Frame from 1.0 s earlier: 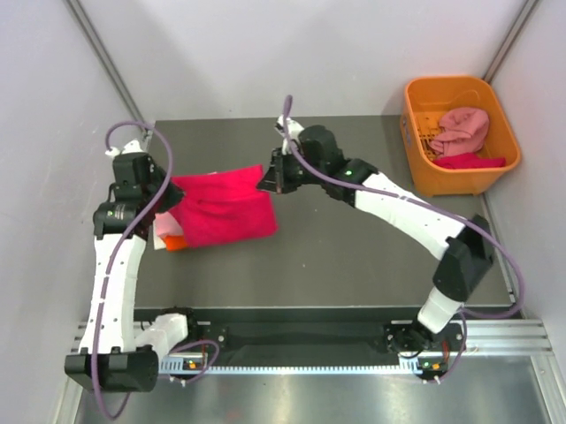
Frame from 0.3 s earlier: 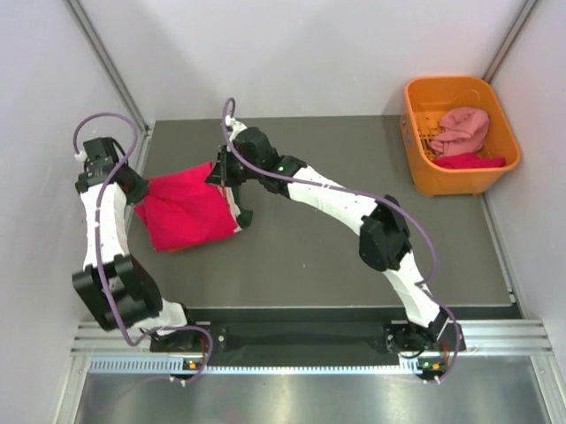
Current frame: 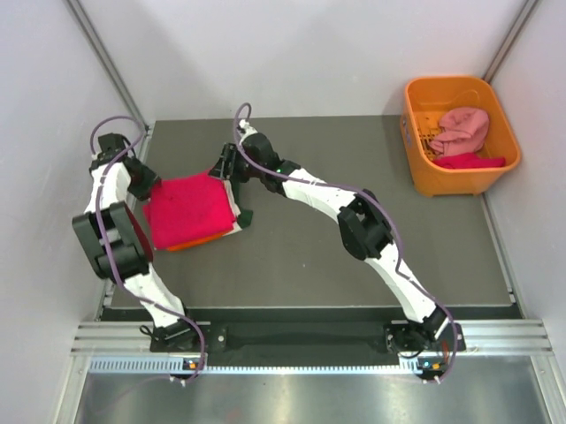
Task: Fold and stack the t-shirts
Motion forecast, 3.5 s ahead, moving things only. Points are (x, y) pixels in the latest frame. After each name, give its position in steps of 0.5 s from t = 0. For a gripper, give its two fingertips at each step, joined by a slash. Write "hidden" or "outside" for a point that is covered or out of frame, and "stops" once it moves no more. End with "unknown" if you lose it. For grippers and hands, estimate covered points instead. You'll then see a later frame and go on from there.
folded crimson t-shirt: (189, 210) (189, 210) (189, 210) (189, 210) (187, 211) (159, 217) (152, 220) (152, 220)
stack of folded orange, pink, white and green t-shirts: (198, 213) (198, 213) (198, 213) (198, 213) (195, 214) (168, 219) (162, 222) (162, 222)
robot's left gripper: (152, 195)/(159, 187) (130, 161)/(148, 142) (226, 169)/(246, 160) (241, 198)/(260, 193) (241, 209)/(259, 205) (205, 223)/(222, 213) (221, 221)/(247, 214) (221, 230)/(245, 228)
robot's right gripper: (209, 174)/(221, 175) (231, 173)/(251, 172) (341, 167)/(361, 169) (349, 199)/(370, 201) (350, 202)/(370, 204) (355, 200)/(377, 202) (382, 206)/(409, 211) (391, 213)/(421, 220)

